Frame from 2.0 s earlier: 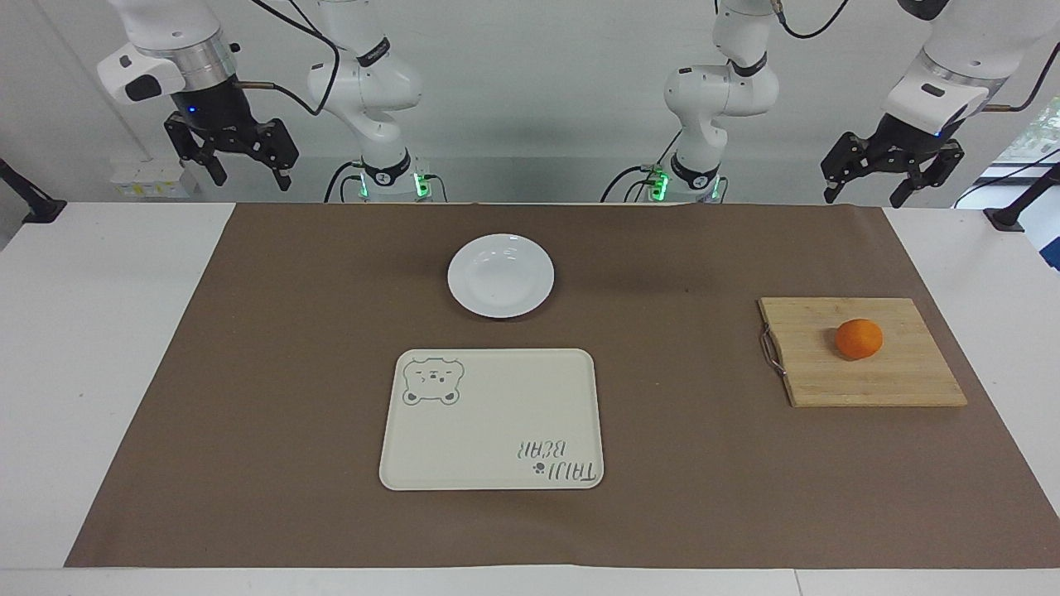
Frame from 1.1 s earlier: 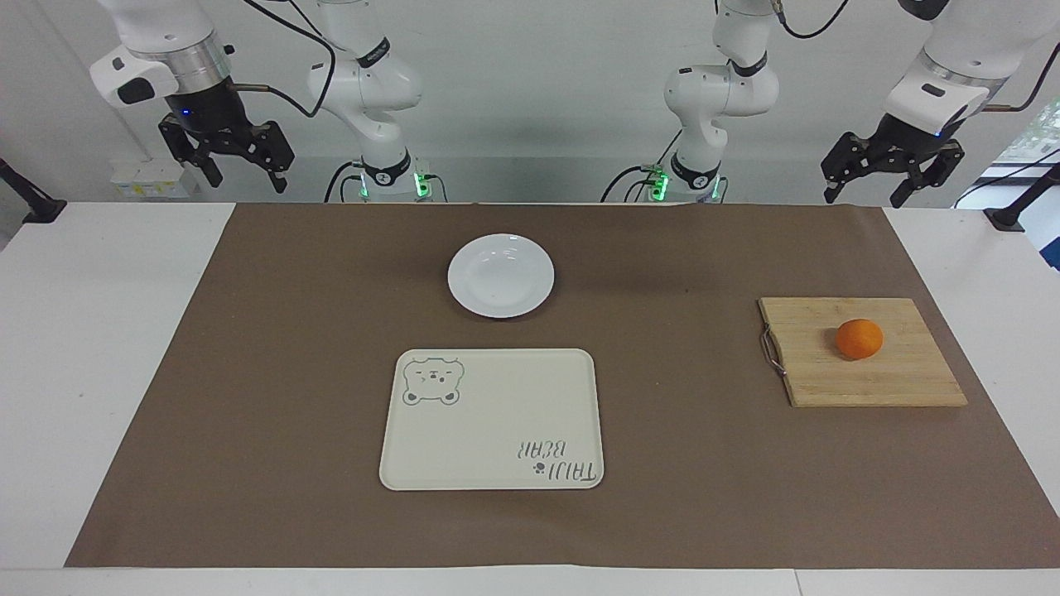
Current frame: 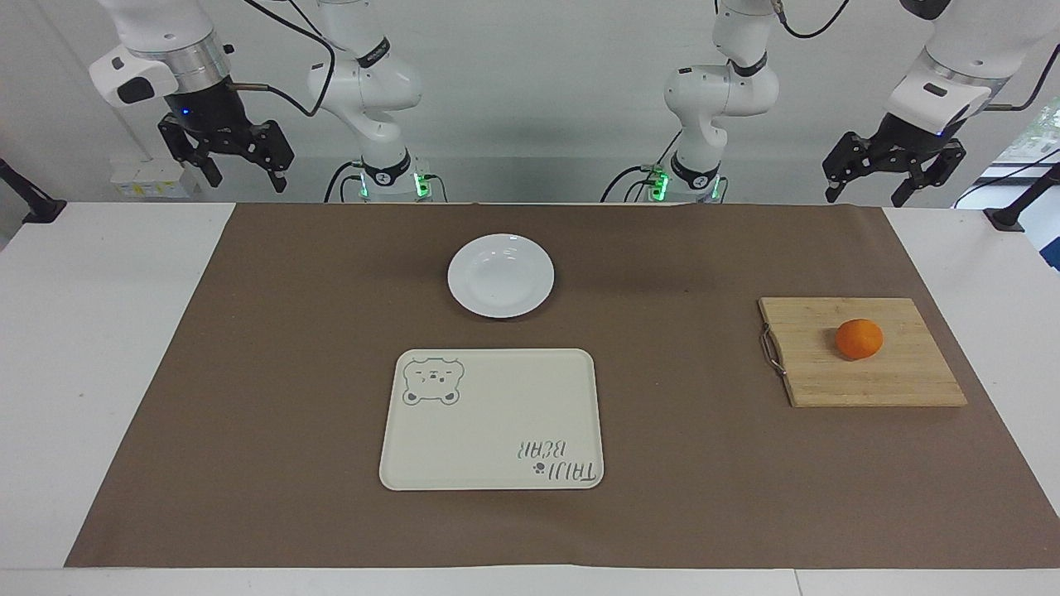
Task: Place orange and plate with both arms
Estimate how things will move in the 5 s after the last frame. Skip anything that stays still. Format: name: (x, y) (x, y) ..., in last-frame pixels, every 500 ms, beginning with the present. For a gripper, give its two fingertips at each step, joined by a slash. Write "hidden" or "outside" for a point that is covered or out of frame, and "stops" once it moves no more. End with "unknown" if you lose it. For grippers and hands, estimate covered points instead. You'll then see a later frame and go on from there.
orange: (858, 339) (858, 339) (858, 339) (858, 339) (858, 339) (858, 339) (858, 339) (859, 339) (862, 340) (849, 337) (779, 322)
right gripper: (831, 202)/(898, 205) (833, 202)/(899, 205) (848, 204)/(916, 207) (855, 221)/(921, 224) (863, 254)/(925, 258) (863, 293)/(920, 296) (853, 326)/(907, 329) (846, 346)/(897, 347) (838, 345)/(886, 344) (824, 342)/(874, 342) (755, 323)/(804, 328)

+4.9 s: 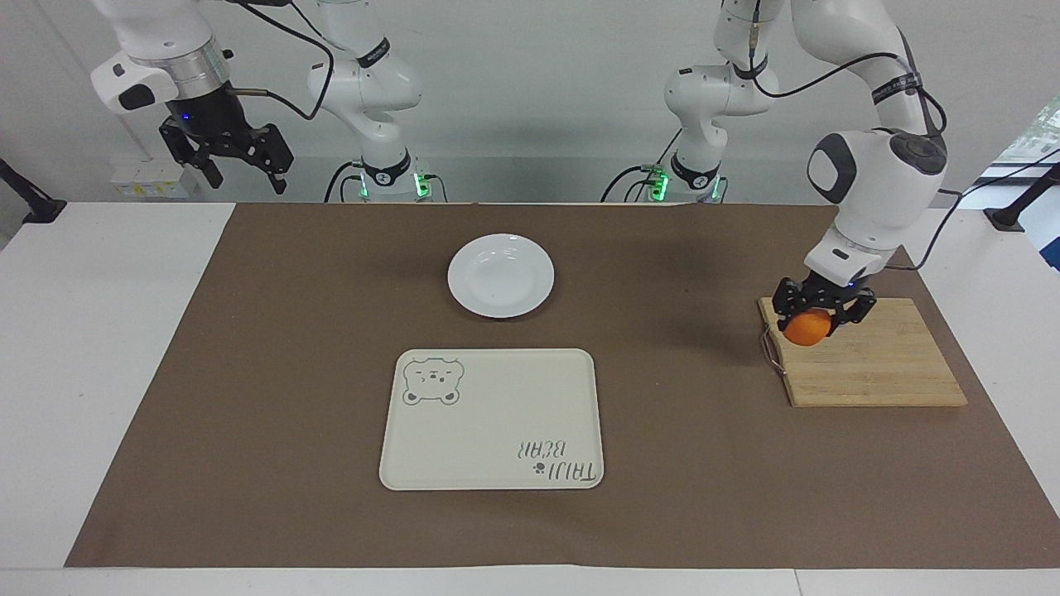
orange: (807, 326) (669, 303) (562, 281) (509, 271) (499, 276) stops
left gripper: (217, 185)/(282, 194) (217, 185)/(282, 194) (218, 185)/(282, 193) (223, 185)/(285, 190) (251, 185)/(308, 184) (291, 203)/(342, 197) (346, 242)/(389, 226) (397, 265)/(433, 245) (421, 272)/(451, 251) (443, 272)/(468, 250) (454, 266)/(476, 253)
right gripper: (782, 328)/(831, 333) (645, 305)/(692, 311) (541, 281)/(583, 289) (489, 271)/(528, 279) (476, 270)/(522, 280) (526, 260)/(577, 267) (647, 275)/(702, 280) (772, 263)/(832, 268) (828, 211)/(892, 215) (836, 210)/(903, 212) (836, 206)/(901, 209)

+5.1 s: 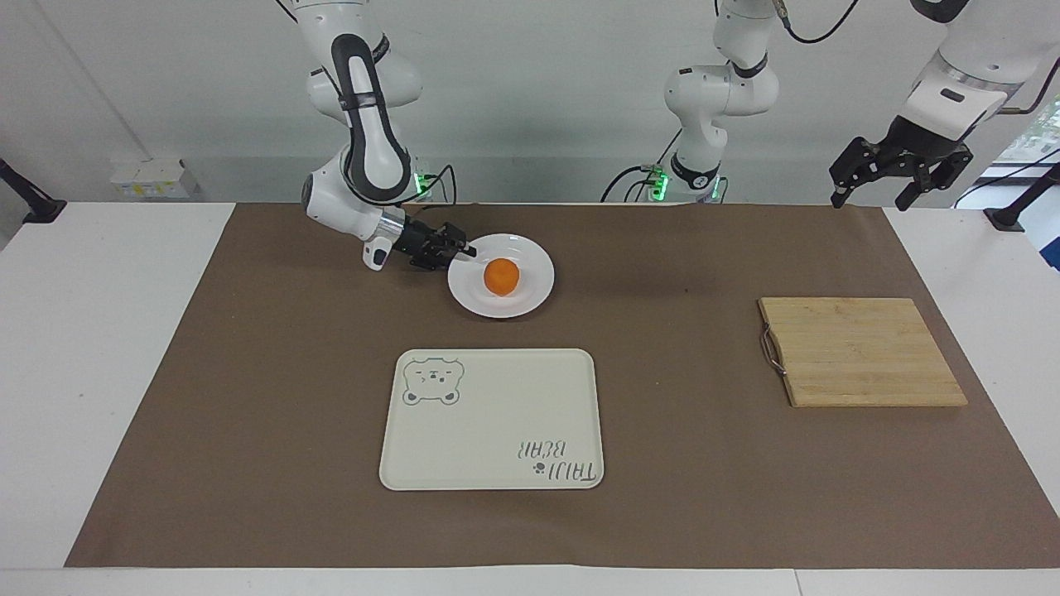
orange: (502, 276) (506, 276) (515, 277) (521, 281) (529, 297) (515, 351) (501, 400) (505, 413) (507, 404) (505, 396) (504, 395)
white plate: (500, 275) (504, 275) (511, 275) (519, 281) (524, 296) (513, 349) (500, 399) (502, 411) (503, 403) (502, 394) (502, 394)
left gripper: (455, 265)/(477, 253) (466, 264)/(473, 257) (469, 265)/(476, 258) (475, 268)/(483, 261) (481, 282)/(488, 275) (469, 326)/(475, 319) (455, 368)/(461, 362) (459, 381)/(465, 374) (460, 376)/(467, 370) (459, 369)/(467, 363) (434, 366)/(457, 358)

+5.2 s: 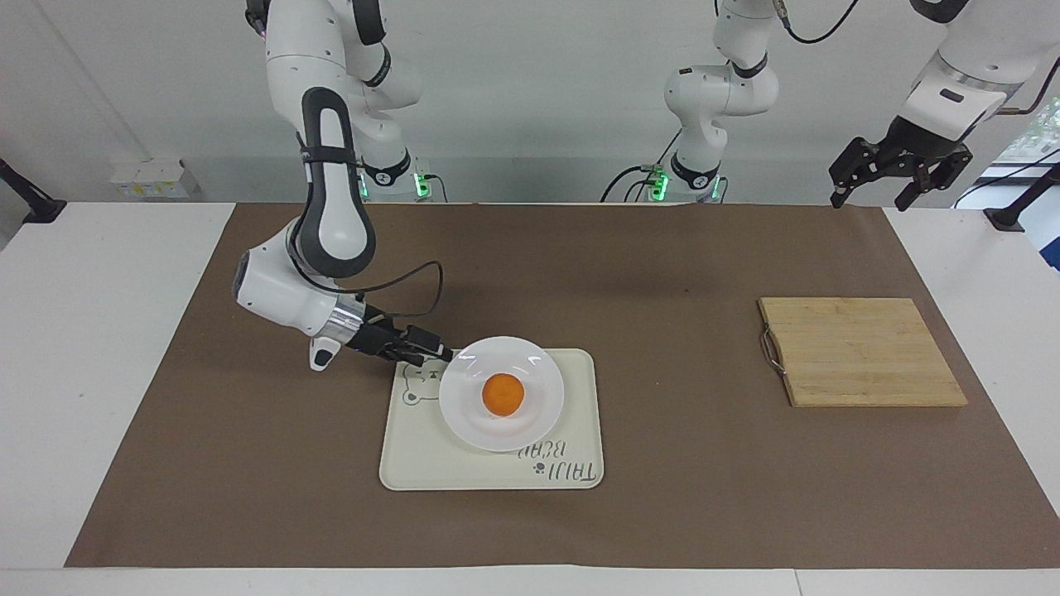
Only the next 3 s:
left gripper: (424, 364)/(452, 356) (355, 344)/(401, 338) (285, 289)/(341, 289) (236, 231)/(297, 233) (219, 205)/(283, 209) (213, 187)/(278, 191) (212, 172)/(278, 177)

